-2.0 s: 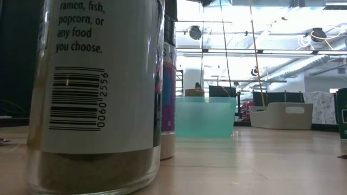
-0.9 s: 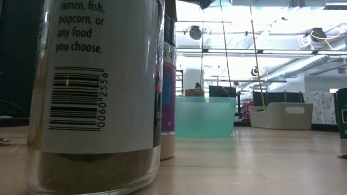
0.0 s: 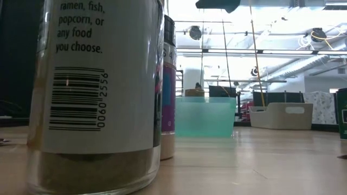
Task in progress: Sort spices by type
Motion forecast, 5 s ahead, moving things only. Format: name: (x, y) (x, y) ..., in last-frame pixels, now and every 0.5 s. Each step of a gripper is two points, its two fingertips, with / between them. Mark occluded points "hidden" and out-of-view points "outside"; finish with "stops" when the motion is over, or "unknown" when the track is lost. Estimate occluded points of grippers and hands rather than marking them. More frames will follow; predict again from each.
robot's right gripper: outside/(197, 4) outside outside outside outside outside outside outside outside outside outside

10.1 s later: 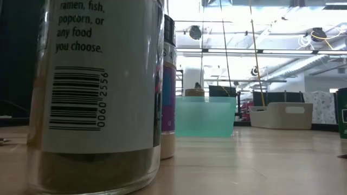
orange seasoning packet: (3, 141) (3, 141) (3, 141) (3, 141) (11, 141) hidden hidden hidden hidden hidden hidden

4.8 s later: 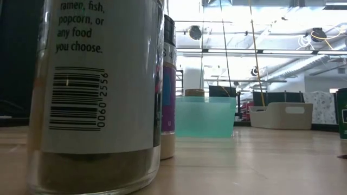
orange seasoning packet: hidden hidden hidden hidden (219, 47) (259, 83) (265, 100) (261, 106) stops
robot's right gripper: outside outside outside outside (225, 44)/(225, 44) (270, 78)/(270, 78) (265, 96)/(265, 96) (266, 98)/(271, 97) (269, 97)/(276, 95) (265, 68)/(272, 70) (279, 49)/(286, 54)

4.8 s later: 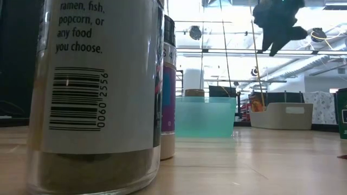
dark green spice box: (343, 114) (343, 114) (343, 114) (343, 114) (329, 95) (311, 71) (279, 45) (192, 15) (173, 13) (170, 7) hidden
robot's left gripper: outside outside outside outside outside outside outside (162, 4)/outside (164, 20)/(164, 13) (165, 23)/(165, 20) outside
robot's right gripper: (264, 52)/(270, 56) (323, 39)/(331, 45) outside outside outside outside (273, 28)/(276, 34) (193, 5)/(192, 9) (174, 8)/(172, 10) outside/(170, 3) outside

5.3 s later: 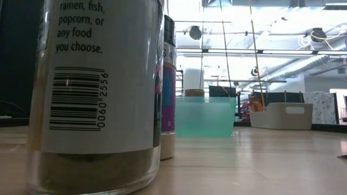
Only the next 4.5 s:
robot's left gripper: outside outside outside outside outside outside outside outside (158, 1)/outside (109, 26)/(117, 25)

